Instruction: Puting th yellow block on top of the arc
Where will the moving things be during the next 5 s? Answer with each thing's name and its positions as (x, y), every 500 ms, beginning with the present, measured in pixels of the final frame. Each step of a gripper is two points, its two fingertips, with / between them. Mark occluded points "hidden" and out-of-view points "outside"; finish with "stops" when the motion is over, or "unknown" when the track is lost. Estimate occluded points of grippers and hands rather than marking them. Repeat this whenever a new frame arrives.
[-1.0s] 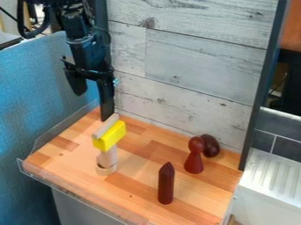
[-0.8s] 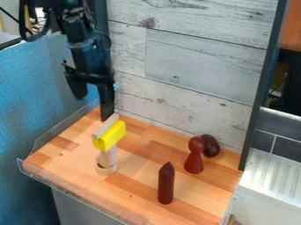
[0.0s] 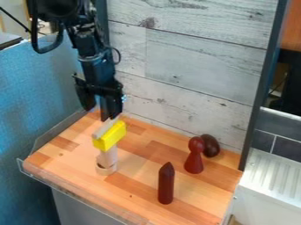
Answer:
thin wooden block: (106, 126) (106, 126) (106, 126) (106, 126) (105, 126) (109, 120) (107, 102) (102, 102) (99, 114) (98, 129) (100, 138)
black robot gripper: (89, 110)/(115, 118) (93, 114)/(117, 124) (94, 119)/(118, 129) (98, 123)/(111, 128) (100, 125)/(107, 128) (104, 120)/(111, 122) (100, 101)/(108, 103) (96, 100)/(104, 103) (93, 114)/(100, 116) (90, 129)/(98, 132) (89, 129)/(101, 134)

